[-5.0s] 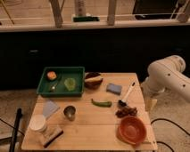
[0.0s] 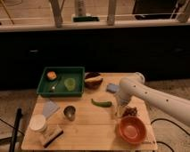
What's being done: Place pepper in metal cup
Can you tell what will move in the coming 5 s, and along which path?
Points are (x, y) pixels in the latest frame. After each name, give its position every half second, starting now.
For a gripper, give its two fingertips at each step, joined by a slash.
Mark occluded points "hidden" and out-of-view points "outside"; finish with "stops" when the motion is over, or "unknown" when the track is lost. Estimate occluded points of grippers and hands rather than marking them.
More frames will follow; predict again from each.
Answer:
green chili pepper: (101, 103) (101, 103) (101, 103) (101, 103) (101, 103) (101, 103) (101, 103) (101, 104) (102, 105) (102, 107) (102, 108)
robot's right gripper: (118, 116)/(114, 98) (118, 117)/(114, 99) (118, 118)/(114, 100) (118, 118)/(114, 100) (116, 118)/(111, 100) (114, 117)/(109, 99) (112, 116)/(106, 98) (107, 115)/(101, 98) (104, 113)/(100, 102) (102, 109)/(101, 107) (103, 109)/(102, 108)

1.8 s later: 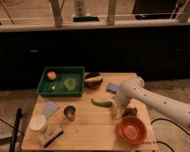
green chili pepper: (101, 103) (101, 103) (101, 103) (101, 103) (102, 105) (102, 106) (102, 108) (100, 108) (96, 108) (92, 108) (88, 108)
robot's right gripper: (117, 118)/(113, 100) (115, 117)/(110, 99) (113, 116)/(108, 99) (110, 116)/(104, 98) (105, 115)/(100, 100) (103, 111)/(101, 106) (102, 109)/(102, 108) (103, 106)/(103, 105) (105, 101)/(104, 100) (98, 103)/(98, 102) (93, 104)/(92, 103)

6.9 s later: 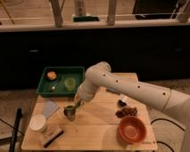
green chili pepper: (73, 107) (72, 107) (70, 109) (65, 109) (62, 110) (62, 111) (62, 112) (63, 112) (64, 112) stops
robot's right gripper: (78, 106)/(77, 105) (76, 107)/(75, 106) (74, 107)/(73, 107) (69, 108)/(67, 107) (66, 109)/(65, 108) (66, 110)/(64, 109) (71, 113)/(60, 107) (76, 115)/(56, 104) (77, 115)/(57, 104) stops

